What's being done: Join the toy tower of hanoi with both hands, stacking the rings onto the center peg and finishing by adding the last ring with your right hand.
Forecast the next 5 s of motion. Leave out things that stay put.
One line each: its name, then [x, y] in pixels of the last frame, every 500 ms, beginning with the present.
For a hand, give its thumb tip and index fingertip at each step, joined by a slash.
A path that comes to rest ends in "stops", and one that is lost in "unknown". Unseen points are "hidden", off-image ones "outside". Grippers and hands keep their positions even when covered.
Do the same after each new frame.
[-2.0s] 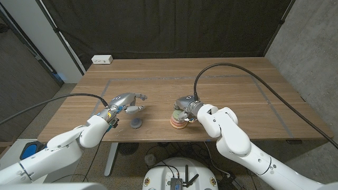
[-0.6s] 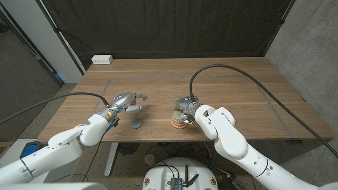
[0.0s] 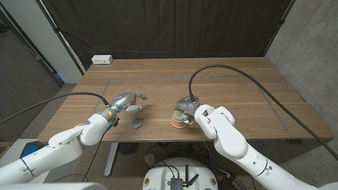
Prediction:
right robot hand: [179, 120]/[175, 108] [180, 119]/[176, 107] [181, 119]/[177, 106] [183, 117]/[180, 104] [187, 115]/[185, 102] [191, 113]/[190, 100] [196, 111]/[195, 99] [202, 110]/[201, 97] [207, 111]/[206, 98] [211, 112]/[211, 98] [214, 112]/[214, 99]

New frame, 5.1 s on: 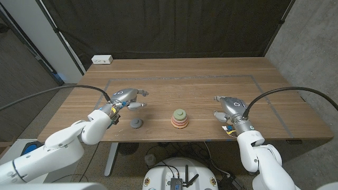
left robot hand: [147, 105]/[148, 94] [142, 108]/[146, 96] [136, 110]/[144, 98] [134, 115]/[143, 102] [132, 119]/[141, 106] [130, 123]/[140, 110] [130, 125]/[140, 111] [130, 127]/[139, 113] [131, 127]/[140, 113] [132, 128]/[141, 116] [133, 129]/[141, 117]

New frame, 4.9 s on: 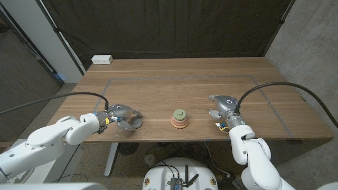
small gray ring: [136, 123] [136, 123] [136, 123] [136, 123] [136, 122] [137, 118] [138, 114] [138, 112] [141, 109] [147, 106] [153, 103]
left robot hand: [133, 129]/[141, 117] [133, 130]/[140, 117] [134, 130]/[140, 118] [134, 130]/[140, 118] [134, 128]/[140, 116] [134, 123]/[140, 112] [135, 120]/[141, 109] [135, 117]/[142, 106] [137, 114]/[145, 103] [141, 111]/[151, 100] [147, 108]/[157, 98]

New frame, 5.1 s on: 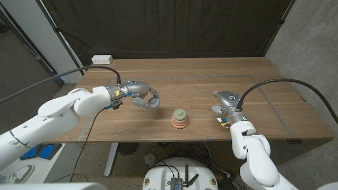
small gray ring: [154, 103] [161, 102] [167, 104] [172, 106] [176, 107] [178, 109] [179, 110] stops
left robot hand: [148, 108]/[158, 98] [157, 107]/[166, 97] [162, 109]/[172, 99] [167, 110]/[177, 102] [171, 112]/[181, 103] [174, 112]/[184, 105] [174, 114]/[184, 106] [175, 116]/[184, 107] stops

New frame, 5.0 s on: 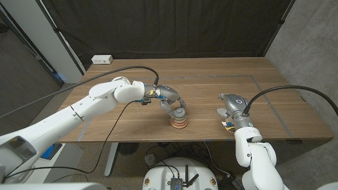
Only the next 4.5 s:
left robot hand: [173, 117]/[185, 107] [173, 117]/[185, 106] [171, 116]/[182, 104] [167, 112]/[178, 100] [163, 110]/[171, 98] [157, 107]/[164, 95] [152, 104]/[158, 93] [148, 104]/[152, 93] [146, 104]/[149, 93] [146, 105]/[148, 94]

